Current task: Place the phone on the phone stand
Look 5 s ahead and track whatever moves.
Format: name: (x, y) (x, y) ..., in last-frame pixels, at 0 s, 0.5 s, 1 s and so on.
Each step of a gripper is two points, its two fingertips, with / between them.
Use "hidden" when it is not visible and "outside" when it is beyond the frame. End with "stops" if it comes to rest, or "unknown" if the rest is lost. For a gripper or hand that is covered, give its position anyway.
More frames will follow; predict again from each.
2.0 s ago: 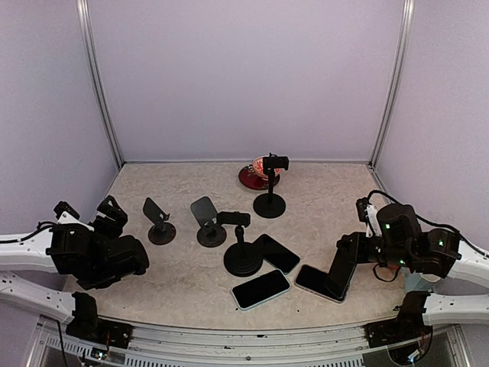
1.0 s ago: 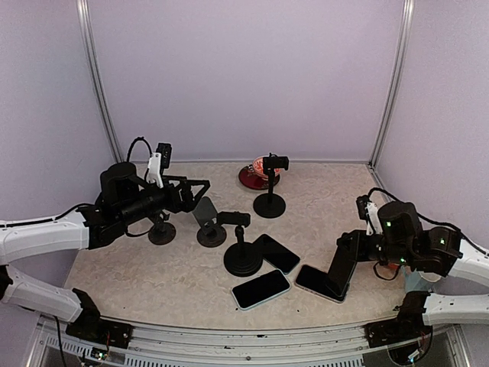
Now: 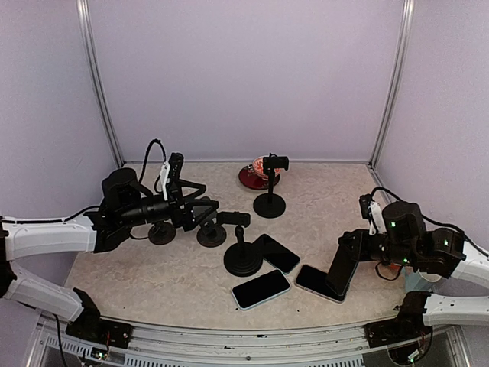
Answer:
black phone with teal edge: (342, 265) (344, 266) (345, 267) (345, 267) (345, 267) (345, 268) (344, 268) (338, 265) (333, 260) (312, 253) (274, 249)
robot's left gripper: (205, 188)/(217, 204) (211, 197)/(218, 209) (217, 203)/(217, 214) (219, 212)/(218, 219) (220, 215)/(218, 221) (219, 218)/(218, 220) (217, 218)/(217, 218) (221, 223)/(221, 224) (221, 224)/(221, 224) (223, 224)/(223, 225) (226, 225)/(226, 225)
robot's right gripper: (341, 240)/(343, 240) (343, 240)/(345, 240) (344, 241)/(346, 242) (344, 242)/(346, 242) (343, 243)/(345, 243) (343, 243)/(345, 243) (342, 244)/(345, 244) (336, 240)/(338, 240) (333, 233)/(334, 233) (308, 233)/(309, 232) (259, 220)/(259, 218)

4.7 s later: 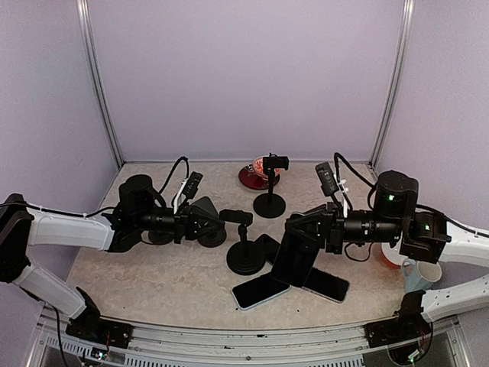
black phone with teal edge: (296, 250) (253, 249) (254, 239) (272, 229) (270, 230) (268, 232) (261, 235) (240, 243) (235, 234) (238, 234) (240, 237)
black clamp phone stand with round base: (243, 243) (243, 243) (243, 243) (242, 242) (243, 242) (244, 242) (244, 243) (246, 247) (247, 251) (246, 252) (244, 253)
robot's left gripper: (224, 226)/(224, 226) (228, 225)/(228, 225) (225, 219)/(223, 225) (216, 212)/(213, 220) (218, 211)/(216, 217) (225, 212)/(222, 216) (225, 213)/(224, 215) (232, 220)/(231, 222) (232, 221)/(230, 223) (231, 222)/(229, 224) (231, 225)/(230, 227)
robot's right gripper: (286, 226)/(286, 224) (238, 227)/(238, 224) (237, 218)/(236, 215) (261, 205)/(260, 201) (255, 207)/(255, 204) (255, 208)/(254, 205) (251, 211)/(250, 208) (217, 225)/(217, 222) (217, 215)/(217, 213) (222, 214)/(222, 212) (225, 219)/(225, 217)

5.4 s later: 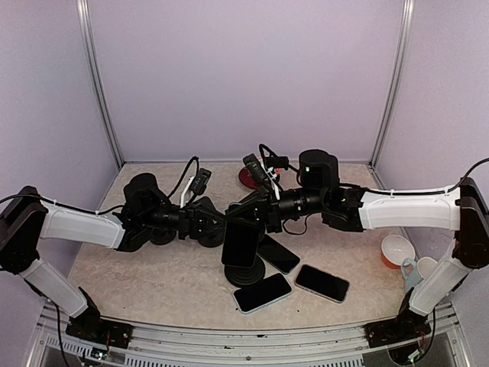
black phone with teal edge: (241, 236) (243, 235) (244, 234) (246, 232) (247, 231) (247, 229) stops
robot's right gripper: (228, 216)/(228, 215) (229, 215)/(229, 214) (232, 214)/(232, 213) (231, 214)/(231, 213) (234, 213)/(235, 212) (235, 209)/(236, 207) (234, 206)/(235, 206) (233, 208)/(234, 207) (233, 207)/(234, 206) (234, 209)/(239, 205) (235, 217)/(250, 209)

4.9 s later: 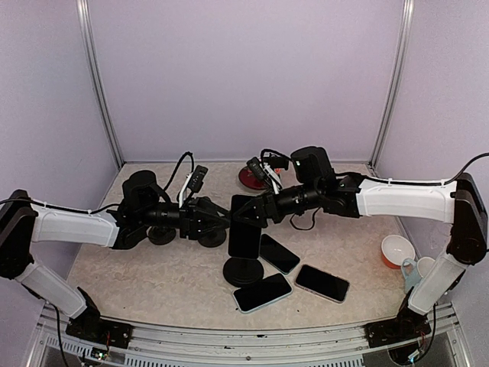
black phone with teal edge: (245, 227) (238, 230) (234, 231) (232, 231) (232, 231) (232, 232) (232, 232) (232, 232) (234, 229) (237, 227) (257, 217)
black clamp phone stand with round base: (244, 251) (241, 252) (241, 252) (240, 252) (240, 252) (240, 252) (240, 252) (240, 252) (242, 250) (245, 248) (263, 237)
robot's left gripper: (231, 216)/(229, 224) (230, 217)/(229, 226) (230, 216)/(228, 225) (227, 208)/(224, 223) (209, 208)/(208, 223) (179, 204)/(186, 213) (175, 205)/(184, 211) stops
robot's right gripper: (235, 216)/(247, 209) (236, 217)/(251, 209) (239, 207)/(252, 201) (235, 199)/(259, 193) (218, 182)/(253, 176) (198, 198)/(239, 189) (209, 202)/(251, 195) (211, 205)/(249, 199) (215, 205)/(242, 200) (215, 203)/(242, 197) (251, 182)/(278, 178)

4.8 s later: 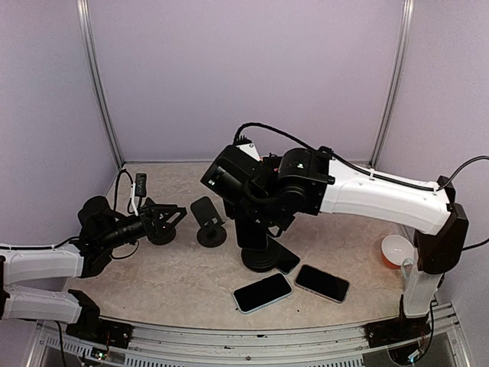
black phone with teal edge: (251, 217) (267, 218) (282, 219) (283, 219) (283, 219) (283, 219) (283, 219) (284, 218) (286, 216) (296, 207) (308, 190)
black clamp phone stand with round base: (258, 236) (272, 239) (286, 241) (286, 241) (286, 241) (286, 241) (286, 241) (286, 240) (288, 238) (298, 231) (311, 215)
robot's left gripper: (176, 207)/(185, 211) (177, 208)/(185, 211) (179, 212)/(185, 214) (178, 211)/(184, 213) (176, 211)/(184, 214) (180, 212)/(188, 215) (184, 208)/(192, 212) stops
robot's right gripper: (233, 192)/(261, 187) (263, 180)/(289, 177) (263, 174)/(287, 172) (263, 172)/(287, 171) (259, 185)/(293, 180) (288, 189)/(313, 187) (285, 193)/(297, 192) (288, 194)/(291, 193) (287, 192)/(290, 191) (295, 186)/(298, 185) (321, 168)/(324, 168)

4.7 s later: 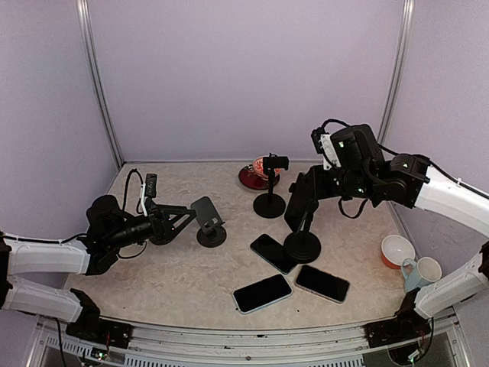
black phone with teal edge: (300, 203) (315, 179) (331, 155) (324, 150) (317, 145) stops
black clamp phone stand with round base: (303, 228) (318, 203) (334, 179) (327, 172) (319, 166) (315, 163) stops
robot's left gripper: (186, 209)/(194, 213) (185, 208)/(194, 212) (182, 208)/(191, 213) (178, 206)/(186, 212) (172, 204)/(181, 210) (174, 207)/(184, 213) (176, 209)/(185, 215) (182, 214)/(191, 220) (183, 216)/(193, 222) (179, 229)/(190, 236) (175, 226)/(188, 233)
robot's right gripper: (305, 179)/(308, 178) (336, 155)/(338, 155) (336, 133)/(338, 133) (312, 111)/(313, 110) (306, 124)/(308, 124) (314, 125)/(316, 124) (307, 126)/(322, 120) (312, 115)/(336, 109) (298, 198)/(326, 187) (289, 237)/(316, 224) (279, 258)/(304, 242)

